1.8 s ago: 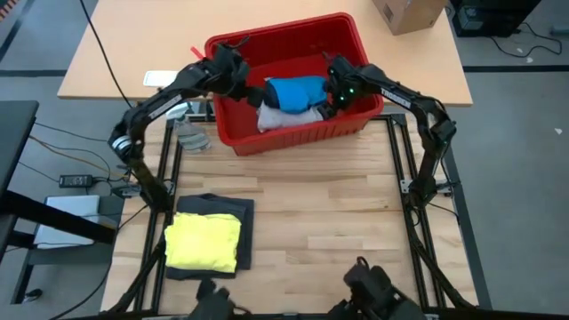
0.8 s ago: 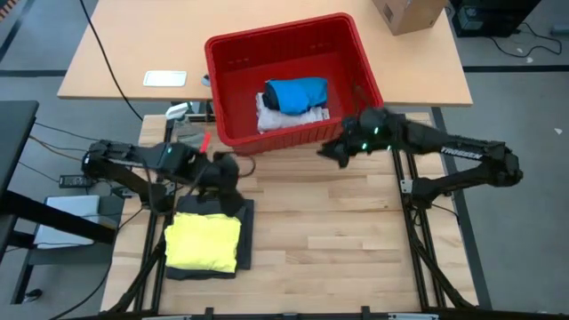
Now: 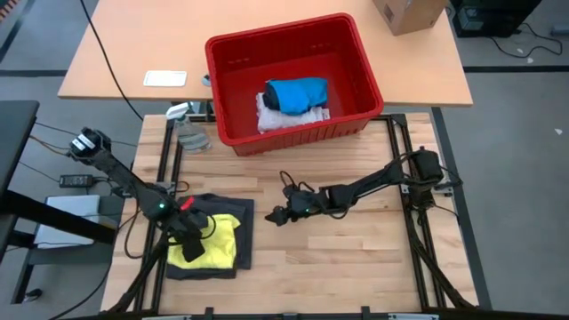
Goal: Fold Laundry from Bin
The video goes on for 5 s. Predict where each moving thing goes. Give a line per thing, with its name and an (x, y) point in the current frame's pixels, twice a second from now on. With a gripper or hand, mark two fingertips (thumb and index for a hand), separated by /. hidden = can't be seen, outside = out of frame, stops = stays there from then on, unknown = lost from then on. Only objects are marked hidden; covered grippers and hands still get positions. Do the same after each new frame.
folded yellow shirt: (203, 242) (229, 235) (236, 231) (243, 227) (247, 225) (251, 223) (254, 227) (265, 213) (288, 154) (294, 98) (286, 82)
folded dark gray shirt: (211, 236) (235, 230) (242, 226) (248, 222) (252, 220) (255, 218) (255, 223) (265, 207) (286, 145) (293, 88) (287, 83)
robot's left gripper: (194, 242)/(197, 249) (225, 231)/(228, 237) (219, 224)/(225, 232) (208, 220)/(222, 229) (217, 216)/(231, 221) (227, 213)/(238, 217) (245, 217)/(252, 220) (264, 208)/(266, 210) (283, 143)/(286, 146) (286, 78)/(290, 81) (274, 75)/(279, 76)
robot's right gripper: (265, 218)/(275, 214) (270, 233)/(281, 229) (278, 227)/(290, 222) (276, 218)/(287, 212) (281, 206)/(292, 202) (279, 212)/(288, 208) (264, 224)/(270, 220) (275, 213)/(277, 211) (299, 155)/(301, 153) (310, 88)/(311, 87) (306, 77)/(311, 77)

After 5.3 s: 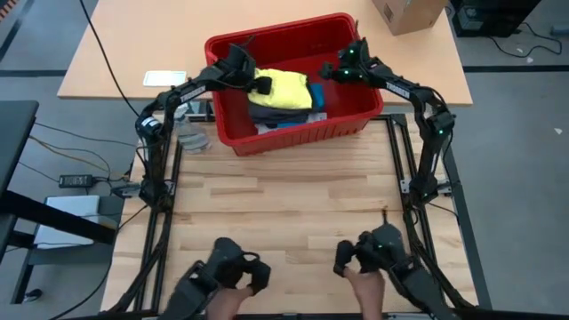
red plastic bin: (293, 84) (293, 84) (293, 84) (293, 81) (292, 68) (291, 55) stops
folded yellow shirt: (280, 90) (278, 89) (276, 89) (276, 86) (277, 69) (278, 51) stops
folded dark gray shirt: (282, 98) (281, 98) (281, 98) (280, 95) (279, 78) (279, 61) stops
folded blue shirt: (297, 103) (297, 103) (297, 103) (297, 101) (297, 87) (297, 72) stops
hand on the right: (344, 269)/(360, 252) (359, 290)/(373, 268) (371, 306)/(382, 280) outside outside outside outside outside outside outside outside
robot's left gripper: (261, 86)/(269, 88) (270, 71)/(272, 80) (301, 134)/(300, 142) (295, 153)/(297, 158) (289, 106)/(292, 110) (288, 84)/(291, 88) (266, 77)/(269, 82) (276, 128)/(280, 134) (274, 156)/(277, 162) (239, 153)/(241, 158) (225, 173)/(226, 179)
robot's right gripper: (315, 74)/(326, 78) (323, 56)/(334, 56) (317, 70)/(321, 70) (321, 94)/(329, 85) (325, 90)/(336, 80) (327, 89)/(340, 83) (314, 107)/(316, 101) (335, 132)/(335, 132) (358, 160)/(358, 160) (348, 163)/(349, 162) (351, 189)/(351, 189)

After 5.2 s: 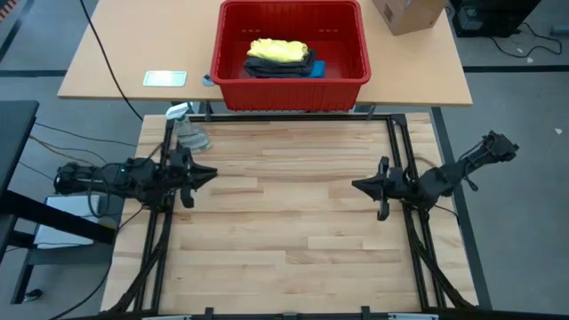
robot's left gripper: (219, 171)/(219, 175) (202, 165)/(202, 166) (206, 164)/(206, 165) (214, 170)/(215, 170) (221, 181)/(221, 182) (221, 190)/(221, 190) stops
robot's right gripper: (352, 182)/(352, 182) (351, 175)/(351, 174) (367, 176)/(367, 176) (357, 186)/(357, 186) stops

